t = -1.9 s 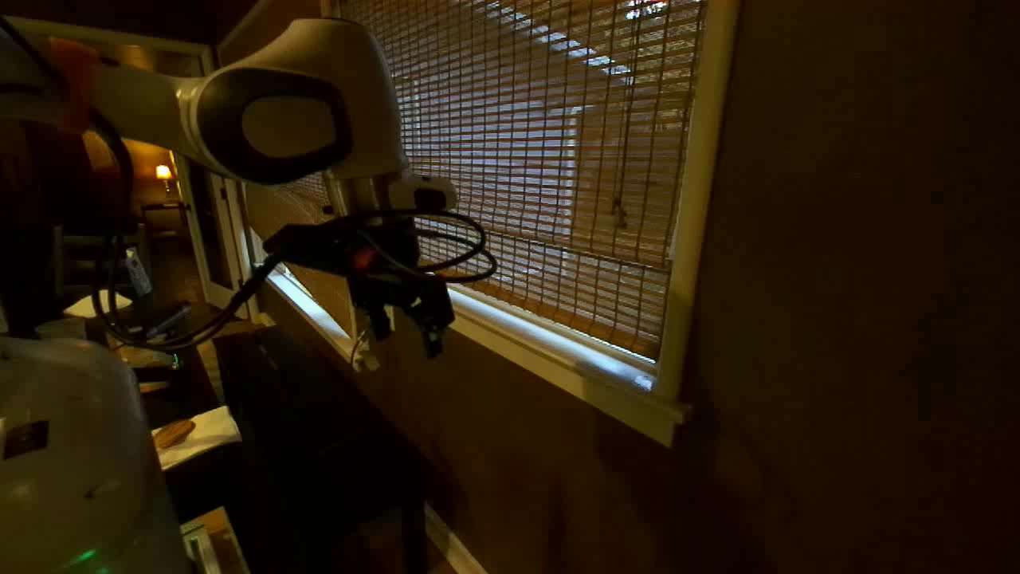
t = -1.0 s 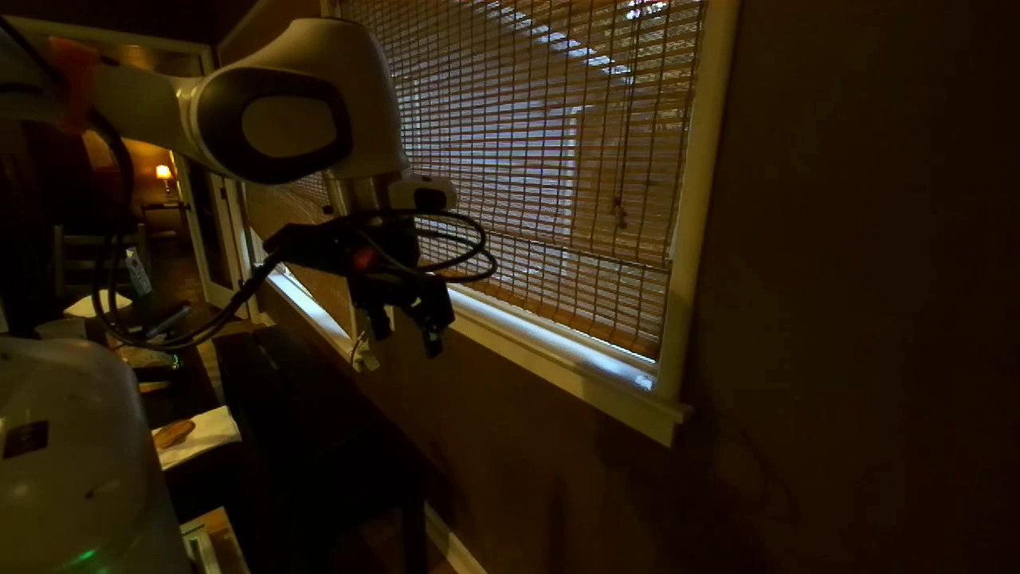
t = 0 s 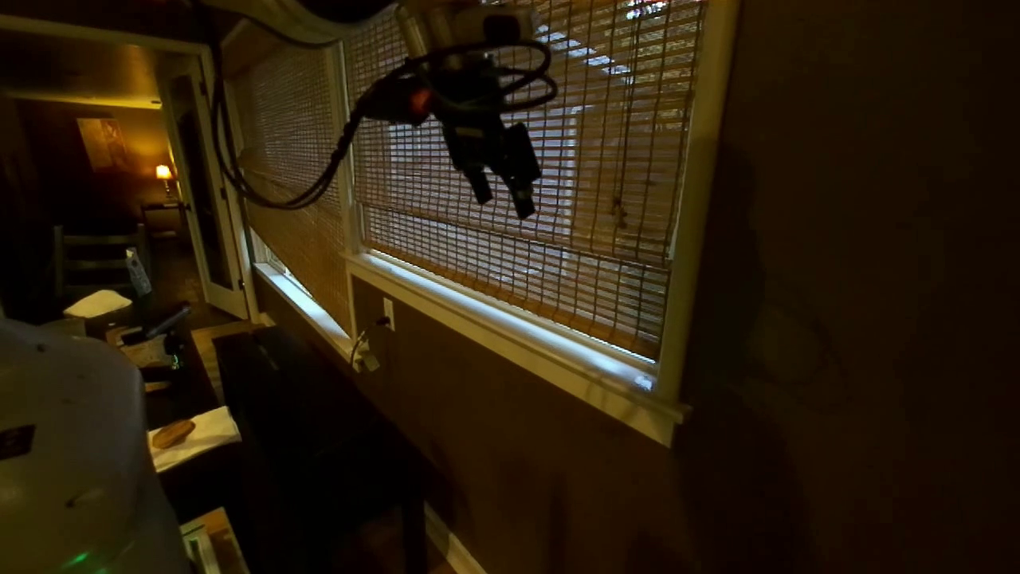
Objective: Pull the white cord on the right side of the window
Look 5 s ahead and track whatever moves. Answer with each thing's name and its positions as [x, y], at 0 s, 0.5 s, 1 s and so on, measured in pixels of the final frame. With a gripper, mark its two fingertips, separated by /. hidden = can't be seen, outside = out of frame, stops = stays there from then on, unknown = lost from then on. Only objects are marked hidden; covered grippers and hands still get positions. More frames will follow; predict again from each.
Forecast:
gripper: [526, 217]/[489, 204] [567, 161]/[533, 151] [580, 171]/[549, 162] [619, 186]/[587, 181] [621, 187]/[588, 182] [624, 185]/[596, 177] [629, 184]/[616, 179] [630, 181]/[616, 175] [624, 181]/[623, 181] [621, 184]/[620, 184] [608, 186]/[607, 186]

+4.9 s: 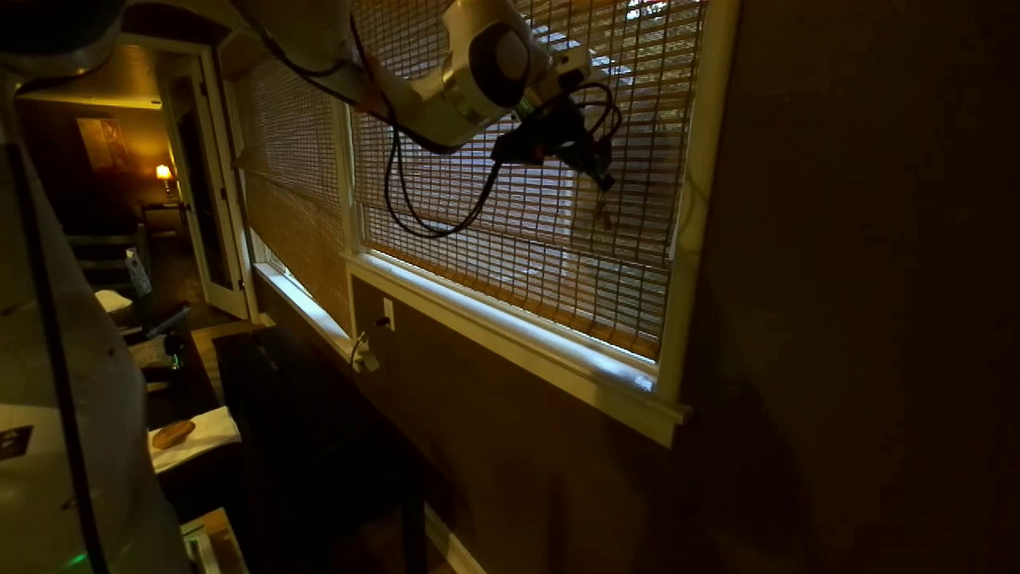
white pull cord with tassels: [614, 124] [602, 135] [597, 152] [595, 169] [596, 171] [596, 174] [594, 183] [593, 197] [597, 201] stops
bamboo window blind: [529, 155] [529, 146] [528, 131] [526, 117] [526, 115] [526, 113] [524, 104] [523, 92] [522, 87] stops
gripper: [609, 186]/[608, 186] [593, 210]/[592, 210] [584, 249]/[583, 249] [579, 284]/[578, 283] [580, 288]/[579, 287] [579, 290]/[578, 290] [576, 312]/[575, 312] [574, 344]/[573, 344] [573, 355]/[572, 355] [579, 364]/[578, 364] [579, 364]/[578, 364]

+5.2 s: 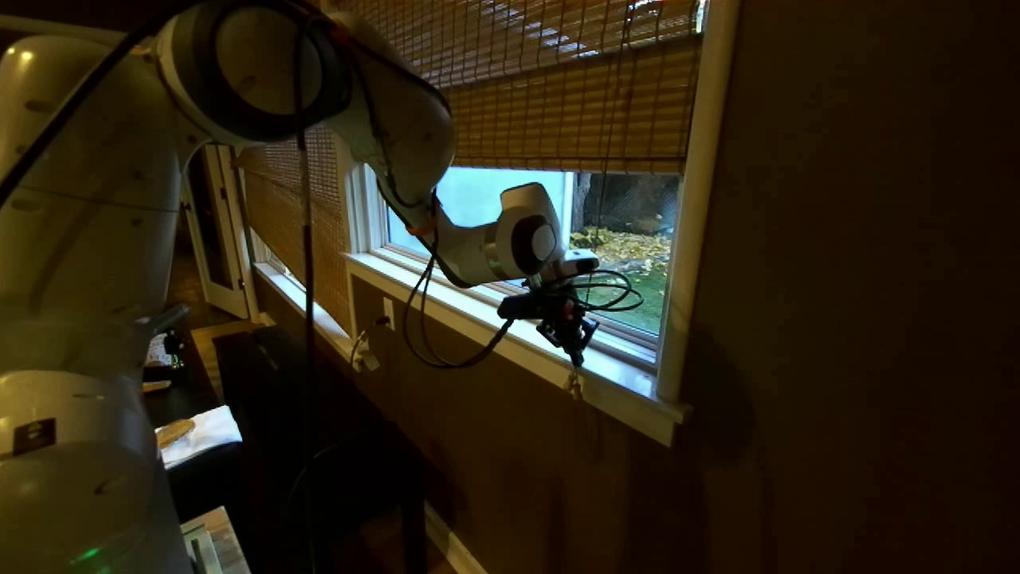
gripper: [578, 364]/[577, 364] [574, 388]/[561, 386] [556, 505]/[525, 488] [574, 502]/[540, 473] [596, 429]/[560, 401] [599, 339]/[561, 317] [599, 350]/[561, 327] [632, 222]/[590, 211] [605, 144]/[560, 140] [606, 107]/[559, 105] [607, 91]/[561, 92]

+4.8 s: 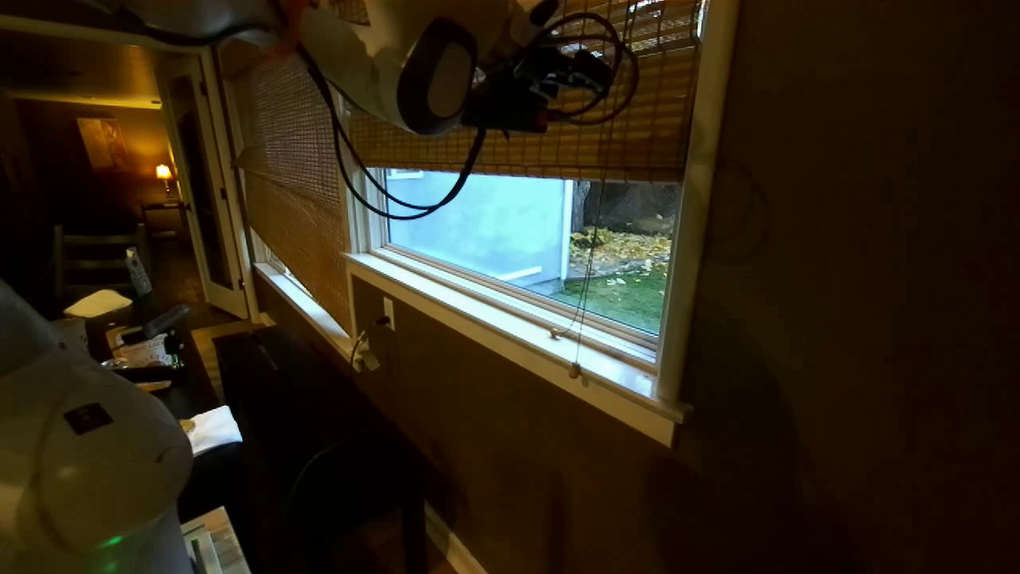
gripper: [604, 92]/[558, 92] [611, 94]/[569, 96] [617, 104]/[596, 105] [624, 104]/[604, 105] [622, 110]/[620, 110] [628, 113]/[627, 114] [607, 116]/[605, 116] [622, 115]/[621, 115] [592, 113]/[591, 113] [606, 108]/[604, 108] [618, 112]/[613, 112]

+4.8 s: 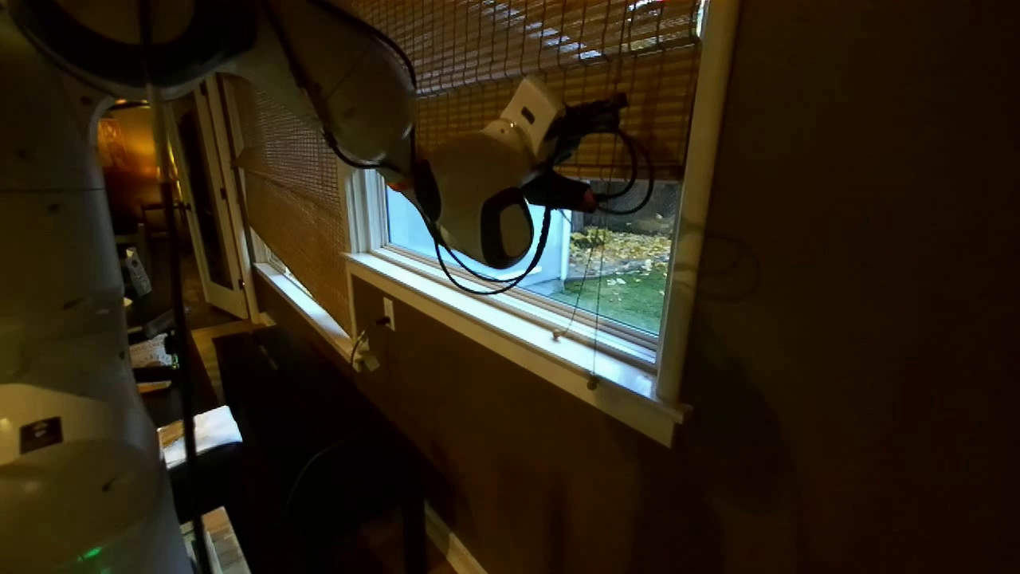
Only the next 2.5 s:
gripper: [620, 102]/[618, 102] [641, 195]/[625, 188] [637, 271]/[603, 254] [625, 287]/[583, 276] [563, 312]/[518, 309] [543, 308]/[488, 304]

